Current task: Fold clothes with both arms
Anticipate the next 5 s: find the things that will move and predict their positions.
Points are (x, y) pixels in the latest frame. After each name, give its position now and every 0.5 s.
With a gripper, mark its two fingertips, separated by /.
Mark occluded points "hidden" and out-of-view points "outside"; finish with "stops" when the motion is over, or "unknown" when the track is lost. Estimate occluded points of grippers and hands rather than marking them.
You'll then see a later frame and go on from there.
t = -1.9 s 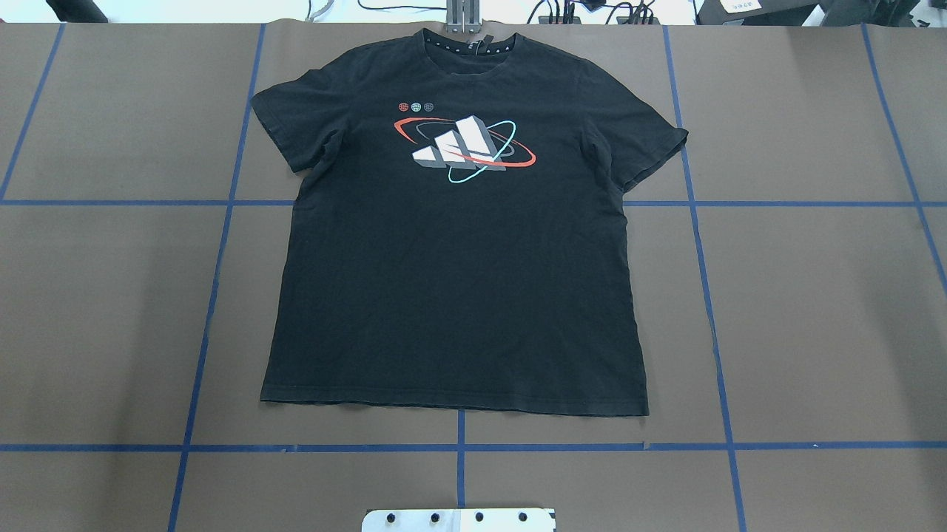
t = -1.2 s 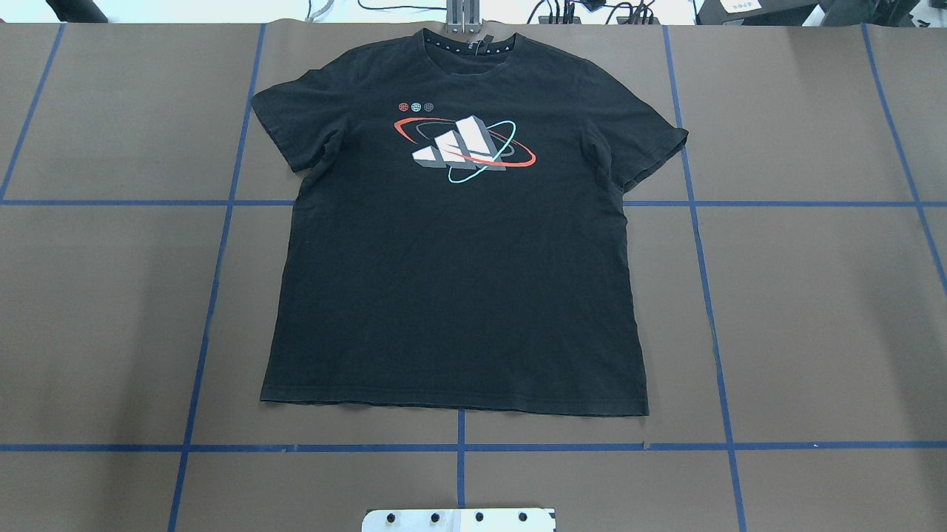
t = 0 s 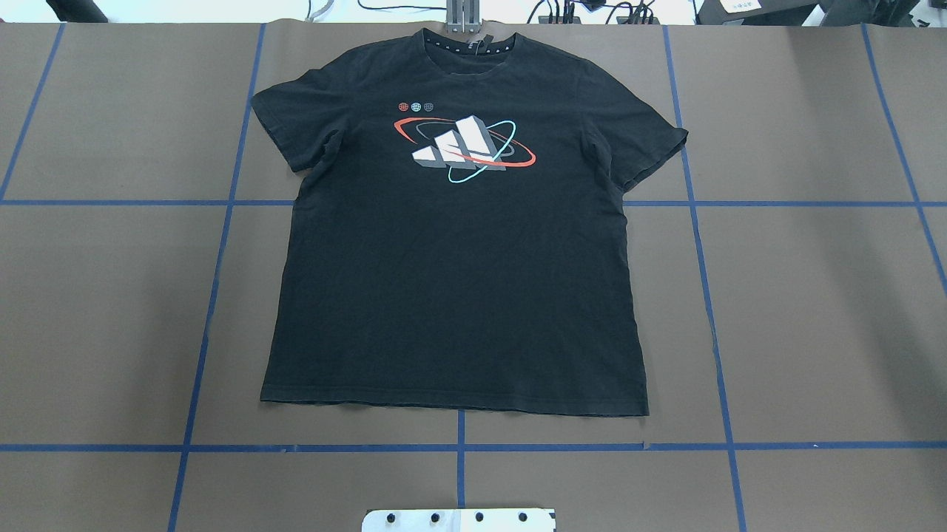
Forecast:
robot's right gripper: outside (882, 115)/(935, 97) (749, 125)/(802, 115) (678, 127)/(726, 122) (661, 132)/(704, 129) (662, 134)/(693, 133) (670, 131)/(679, 131) (662, 118)/(663, 118) (596, 102)/(597, 102) (544, 133)/(545, 133) (527, 146)/(544, 148)

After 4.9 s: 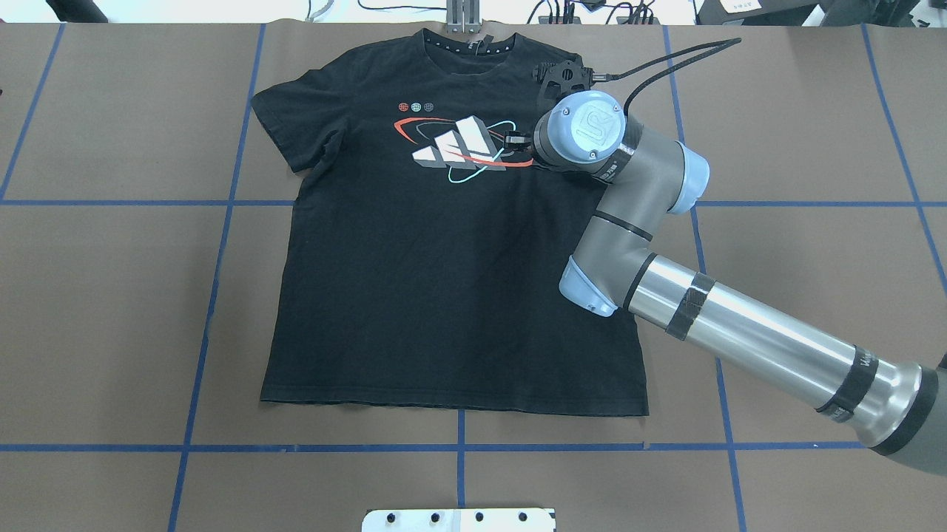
robot's left gripper: outside outside/(39, 73) (118, 31)/(169, 48) (193, 52)/(242, 60) (229, 84)/(270, 85) (240, 88)/(276, 88) (247, 93)/(277, 94) (250, 97)/(276, 98) (270, 93)/(271, 93) (280, 77)/(281, 77) (329, 84)/(331, 84)
robot's right gripper: (531, 146)/(540, 147) (527, 121)/(574, 125) (612, 91)/(665, 90) (709, 88)/(762, 80) (736, 95)/(788, 86) stops

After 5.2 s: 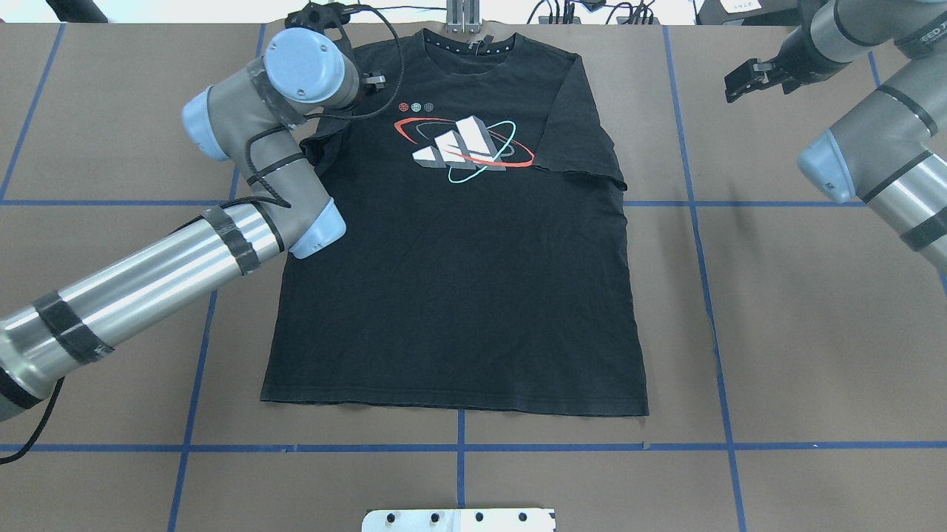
robot's left gripper: (353, 92)/(355, 91) (365, 99)/(367, 99) (328, 106)/(373, 106) (271, 154)/(325, 160) (248, 267)/(301, 273) (243, 362)/(296, 366) (246, 382)/(295, 385) (257, 383)/(289, 385) (262, 384)/(283, 386) (263, 385)/(278, 386) (272, 384)/(272, 384)
robot's right gripper: (729, 97)/(781, 89) (725, 99)/(778, 91) (709, 100)/(762, 95) (674, 181)/(730, 183) (661, 311)/(720, 314) (668, 349)/(728, 351) stops

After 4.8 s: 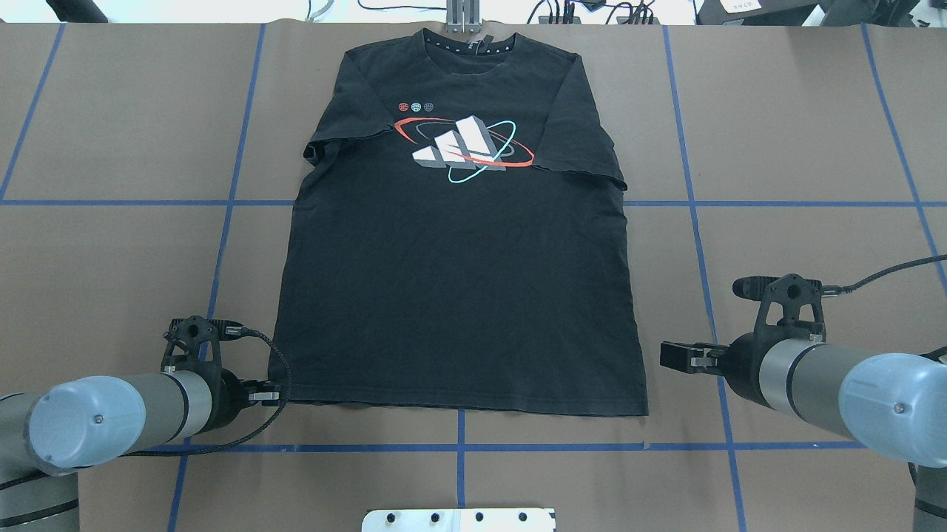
black T-shirt: (459, 233) (459, 233) (459, 233) (459, 233) (459, 233) (459, 233) (459, 233) (464, 256) (469, 283) (467, 315) (465, 290)
robot's left gripper: (270, 385)/(270, 385) (275, 383)/(275, 383) (277, 378)/(278, 378) (277, 375)/(278, 375) (277, 374)/(278, 374) (277, 374)/(278, 374) (277, 374)/(278, 374) (281, 374)/(281, 374) (256, 409)/(256, 409) (239, 456)/(240, 456) (278, 387)/(279, 387)
robot's right gripper: (666, 348)/(726, 351) (663, 356)/(723, 358) (635, 381)/(691, 384) (626, 401)/(671, 404) (629, 409)/(668, 411) (635, 414)/(657, 415) (641, 416)/(648, 416) (643, 405)/(644, 405) (696, 438)/(696, 438) (703, 477)/(704, 477) (677, 374)/(678, 374)

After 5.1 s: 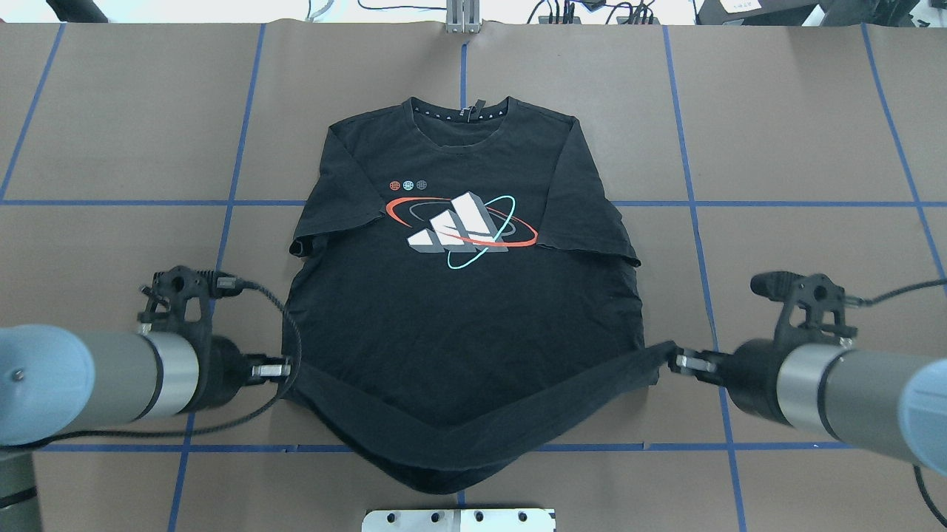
black T-shirt: (465, 284) (465, 242) (465, 219) (464, 208) (460, 204) (459, 203) (459, 200) (458, 199) stops
robot's left gripper: (284, 367)/(284, 368) (292, 240)/(292, 240) (292, 152)/(292, 152) (286, 102)/(286, 102) (297, 105)/(297, 105) (294, 108)/(295, 108) (292, 102)/(292, 102) (288, 94)/(288, 94) (281, 92)/(287, 92) (248, 85)/(292, 96) (241, 151)/(290, 164)
robot's right gripper: (671, 355)/(671, 355) (655, 239)/(655, 239) (651, 160)/(651, 160) (637, 126)/(637, 126) (631, 127)/(632, 127) (636, 125)/(637, 125) (642, 121)/(642, 121) (630, 114)/(630, 114) (627, 115)/(628, 115) (614, 103)/(658, 112) (617, 112)/(672, 121)

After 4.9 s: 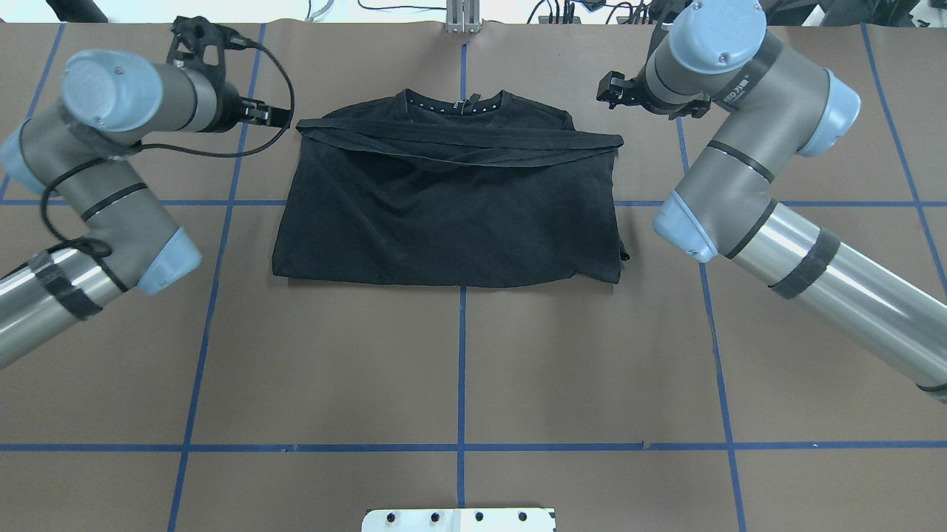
black T-shirt: (451, 197) (451, 197) (451, 197) (450, 197) (439, 195) (397, 185) (364, 176) (360, 170) stops
robot's left gripper: (235, 139)/(284, 152) (274, 234)/(319, 245) (266, 256)/(299, 264) (283, 262)/(283, 262) (258, 253)/(259, 253) (192, 149)/(192, 149) (198, 71)/(200, 72) (159, 58)/(195, 75) (141, 63)/(187, 85) stops
robot's right gripper: (617, 111)/(673, 120) (615, 113)/(671, 122) (612, 115)/(668, 124) (612, 116)/(667, 125) (605, 119)/(661, 128) (597, 124)/(653, 133) (587, 130)/(642, 138) (526, 131)/(579, 145) (490, 154)/(533, 170) (482, 177)/(517, 191) (477, 199)/(501, 208)

